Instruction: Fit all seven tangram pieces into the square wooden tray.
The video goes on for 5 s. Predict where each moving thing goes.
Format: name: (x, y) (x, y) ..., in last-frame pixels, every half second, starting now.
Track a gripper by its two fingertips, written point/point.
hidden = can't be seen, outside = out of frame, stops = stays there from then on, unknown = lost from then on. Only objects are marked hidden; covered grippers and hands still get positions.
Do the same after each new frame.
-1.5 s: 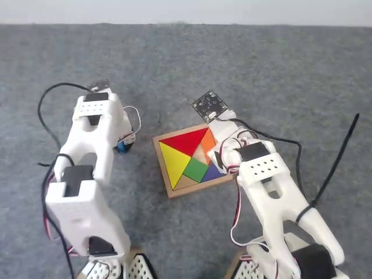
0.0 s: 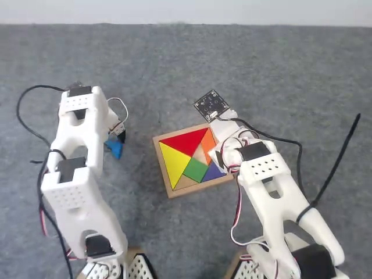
left gripper: (105, 146)/(123, 142) (108, 149)/(128, 145) (112, 151)/(133, 147) (115, 153)/(132, 149) (115, 153)/(131, 150) (114, 153)/(130, 150) (114, 151)/(126, 150) (114, 148)/(120, 150) (113, 150)/(120, 152) (111, 153)/(121, 156) (107, 151)/(118, 154)

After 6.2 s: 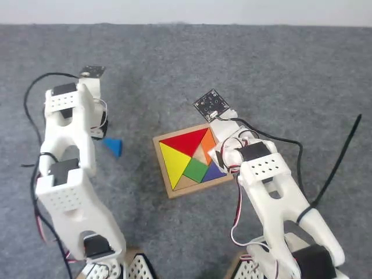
small blue triangle piece: (115, 146) (115, 146) (117, 151) (122, 162) (123, 167) (124, 171) stops
left gripper: (95, 138)/(101, 139) (95, 130)/(103, 133) (98, 133)/(108, 138) (105, 152)/(113, 159) (109, 159)/(122, 172) (112, 163)/(132, 184) (113, 162)/(135, 186) (113, 160)/(134, 182) (114, 159)/(133, 180) (114, 160)/(131, 178) (114, 160)/(129, 176)

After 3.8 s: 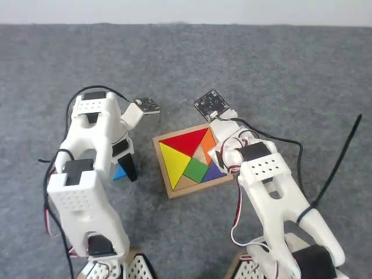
left gripper: (113, 159)/(134, 181) (114, 160)/(132, 179) (114, 160)/(130, 177) (113, 159)/(128, 172) (109, 156)/(126, 162) (105, 153)/(123, 152) (104, 154)/(123, 150) (106, 162)/(127, 161) (103, 156)/(124, 155) (106, 162)/(128, 162) (110, 169)/(132, 170)

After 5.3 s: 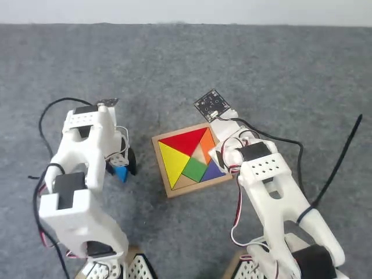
small blue triangle piece: (121, 171) (122, 171) (123, 170) (124, 169) (124, 169) (121, 165) stops
left gripper: (113, 174)/(134, 174) (114, 173)/(135, 174) (117, 172)/(134, 174) (118, 172)/(133, 173) (118, 172)/(132, 173) (114, 168)/(126, 169) (112, 161)/(126, 163) (112, 160)/(130, 162) stops

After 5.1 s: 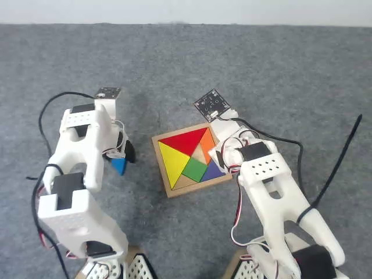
left gripper: (109, 161)/(132, 162) (110, 163)/(130, 164) (110, 163)/(125, 164) (109, 161)/(124, 164) (110, 155)/(122, 156) (115, 155)/(125, 156) (116, 155)/(125, 156) (116, 155)/(125, 156) (115, 157)/(125, 158) (118, 152)/(127, 153) (169, 137)/(177, 137)
right gripper: (226, 167)/(233, 163) (226, 167)/(233, 163) (226, 167)/(233, 163) (226, 167)/(233, 163) (227, 165)/(234, 162) (230, 163)/(237, 160) (234, 162)/(241, 159) (234, 162)/(241, 159) (234, 162)/(241, 159) (234, 162)/(241, 159) (260, 153)/(267, 152)

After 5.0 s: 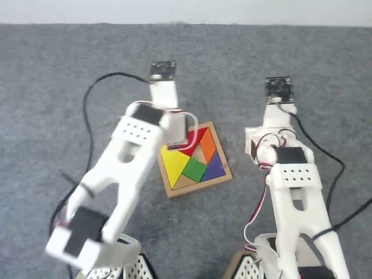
small blue triangle piece: hidden (208, 146) (208, 149) (200, 150) (198, 151) (199, 153) stops
left gripper: (169, 137)/(177, 137) (194, 140)/(203, 140) (203, 145)/(212, 145) (196, 143)/(206, 142) (176, 137)/(185, 137) (146, 130)/(155, 130) (116, 123)/(125, 123) (113, 139)/(122, 140) (117, 162)/(126, 163) (119, 176)/(128, 177) (119, 176)/(128, 177)
right gripper: (260, 153)/(267, 152) (262, 152)/(269, 152) (263, 152)/(270, 152) (263, 152)/(270, 152) (260, 152)/(268, 152) (256, 151)/(264, 151) (252, 151)/(259, 150) (245, 141)/(252, 140) (238, 129)/(243, 128) (236, 137)/(241, 135) (241, 173)/(247, 171)

